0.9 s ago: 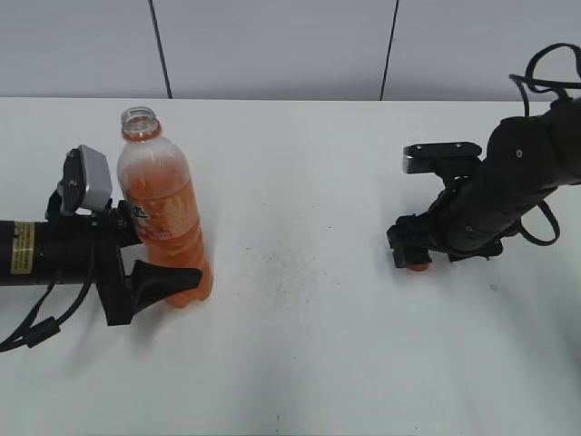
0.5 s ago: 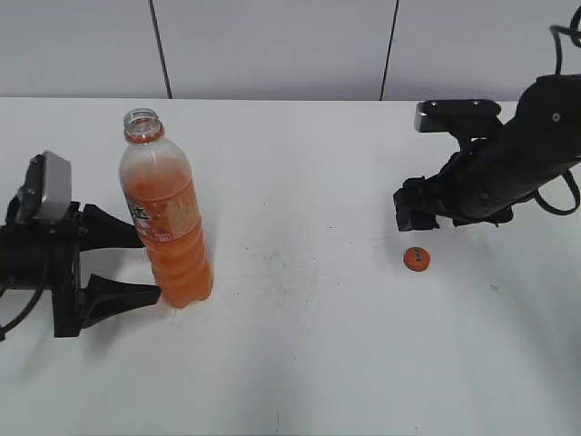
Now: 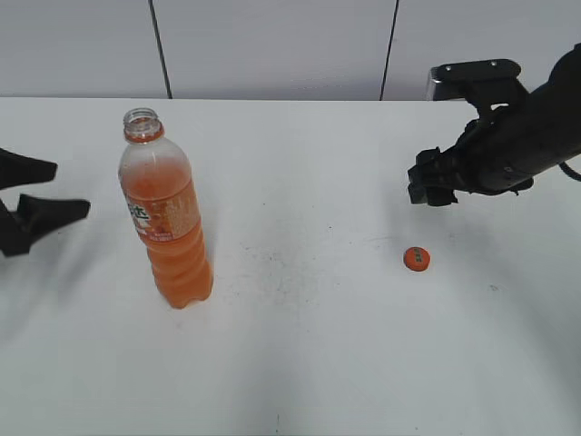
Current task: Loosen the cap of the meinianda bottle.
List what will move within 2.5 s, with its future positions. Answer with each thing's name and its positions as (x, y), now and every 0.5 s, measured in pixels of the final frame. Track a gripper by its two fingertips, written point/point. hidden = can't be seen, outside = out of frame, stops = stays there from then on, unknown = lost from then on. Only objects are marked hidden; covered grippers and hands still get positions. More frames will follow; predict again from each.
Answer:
robot's left gripper: (62, 175)/(84, 203) outside outside outside outside outside
robot's right gripper: (416, 197)/(463, 187) (447, 137)/(495, 114) (531, 103)/outside outside outside outside

